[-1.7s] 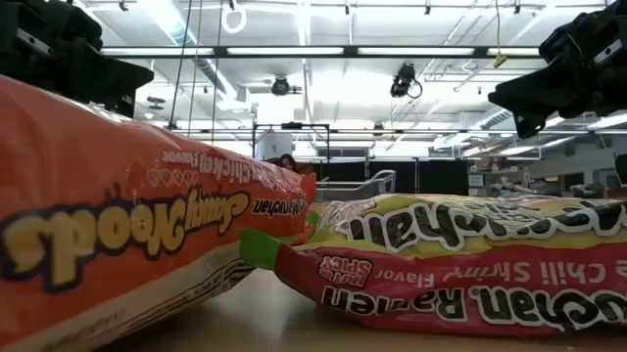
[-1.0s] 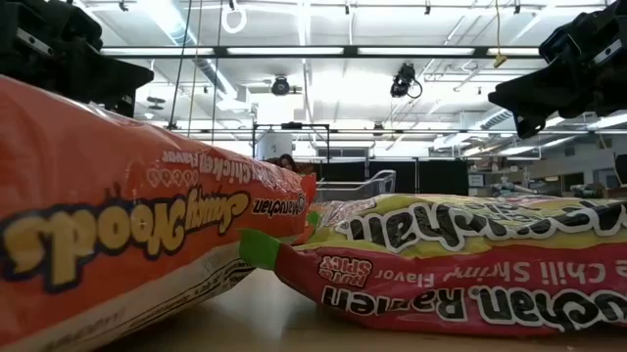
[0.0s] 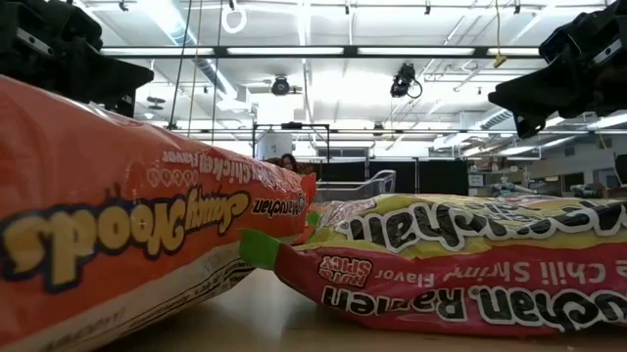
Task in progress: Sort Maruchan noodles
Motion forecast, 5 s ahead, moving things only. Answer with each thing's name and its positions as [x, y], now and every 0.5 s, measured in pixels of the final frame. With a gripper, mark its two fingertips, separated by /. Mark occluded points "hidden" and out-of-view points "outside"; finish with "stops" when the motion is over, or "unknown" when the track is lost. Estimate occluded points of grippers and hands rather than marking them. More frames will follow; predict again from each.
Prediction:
robot's left gripper: [152, 75]/[152, 74] [177, 61]/[176, 60] [260, 84]/[260, 83] [344, 94]/[345, 93] [347, 160]/[357, 157] [299, 172]/[317, 168] [331, 164]/[348, 158] [411, 110]/[426, 91] [399, 121]/[414, 104] [280, 174]/[300, 169] [255, 175]/[283, 172]

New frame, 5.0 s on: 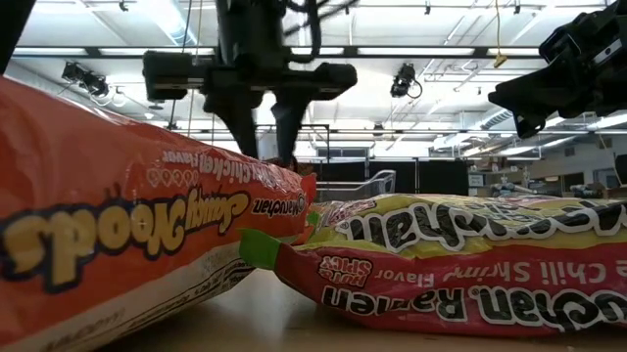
orange Saucy Noods packet: [250, 217] [250, 217] [250, 217] [250, 217] [250, 217] [250, 217] hidden hidden [100, 106] hidden hidden
robot's left gripper: [255, 175]/[283, 172] [282, 187]/[309, 181] [256, 190]/[267, 187] [246, 163]/[238, 171] [268, 193]/[261, 215] [264, 223]/[257, 245] [242, 222]/[242, 223] [168, 62]/[168, 62] [110, 41]/[110, 41] [121, 129]/[121, 129] [147, 156]/[147, 156]

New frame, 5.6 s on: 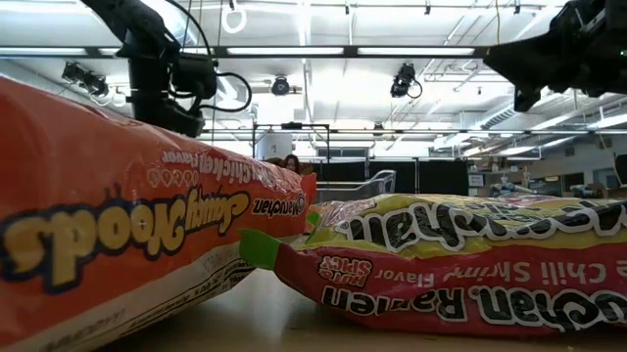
yellow and pink chili shrimp ramen packet: [460, 264] [460, 264] [460, 264] [460, 264] [460, 264] [460, 264] [460, 264] [460, 264] [462, 265] [470, 268] [474, 268]
orange Saucy Noods packet: hidden hidden hidden hidden hidden hidden hidden hidden [348, 221] [328, 223] [332, 221]
robot's left gripper: [158, 181]/[157, 181] [164, 178]/[163, 180] [173, 164]/[170, 169] [174, 145]/[172, 149] [142, 118]/[145, 116] [147, 73]/[147, 62] outside outside [205, 81]/[210, 60] [270, 179]/[283, 151] [285, 237]/[297, 212]
robot's right gripper: [486, 54]/[481, 61] [469, 59]/[468, 67] [402, 62]/[404, 68] [353, 109]/[357, 113] [364, 175]/[369, 178] [372, 197]/[389, 205] [439, 164]/[459, 175] [381, 193]/[399, 200] [339, 143]/[353, 165] [411, 6]/[419, 45] [394, 17]/[404, 58]

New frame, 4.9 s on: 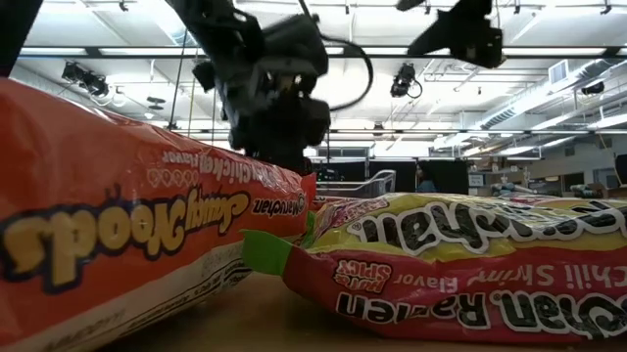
yellow and pink chili shrimp ramen packet: [470, 268] [488, 271] [489, 270] [490, 270] [499, 271] stops
orange Saucy Noods packet: [328, 223] [348, 212] [325, 228] [315, 235] [315, 235] [311, 189] [230, 110] [171, 106] [162, 149] hidden hidden
robot's left gripper: [288, 221]/[301, 195] [280, 245]/[283, 227] [267, 192]/[267, 191] [273, 200]/[279, 173] [271, 252]/[282, 219] [300, 211]/[300, 210] [211, 71]/[211, 71] [140, 90]/[139, 91] [152, 137]/[151, 138] [146, 170]/[145, 172] [139, 170]/[135, 176]
robot's right gripper: [400, 17]/[410, 58] [383, 14]/[394, 55] [388, 8]/[397, 47] [391, 5]/[400, 46] [402, 15]/[410, 54] [418, 46]/[425, 77] [391, 41]/[398, 68] [336, 33]/[348, 54] [334, 45]/[346, 61] stops

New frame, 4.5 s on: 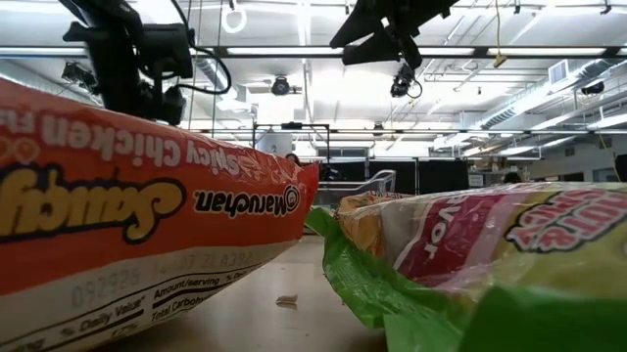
robot's left gripper: [146, 170]/[145, 172] [139, 170]/[135, 176] [132, 137]/[138, 139] [119, 178]/[131, 178] [136, 213]/[138, 214] [153, 210]/[156, 210] [163, 166]/[177, 162] outside outside outside [206, 23]/outside
robot's right gripper: [332, 48]/[344, 63] [331, 49]/[342, 64] [331, 48]/[342, 64] [329, 44]/[337, 61] [330, 42]/[336, 59] [337, 54]/[342, 68] [378, 56]/[379, 65] [374, 21]/[363, 32] outside outside outside

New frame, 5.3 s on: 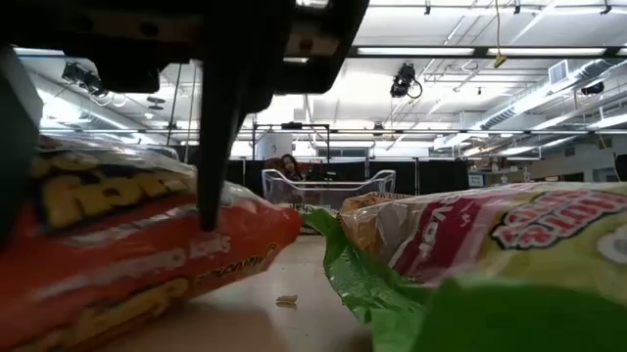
orange Saucy Noods packet: [118, 244] [121, 237] [113, 232] [103, 213] [103, 89] [127, 57] [133, 131] [132, 176] [138, 186] [139, 191] [136, 191]
robot's left gripper: [208, 225]/outside [258, 169]/[211, 163] [224, 223]/[172, 197] [138, 215]/[130, 210] [143, 65]/[143, 65] [126, 27]/[126, 27] [125, 109]/[125, 108] [160, 149]/[159, 149] [164, 154]/[164, 154] [149, 160]/[148, 160] [184, 124]/[179, 122]

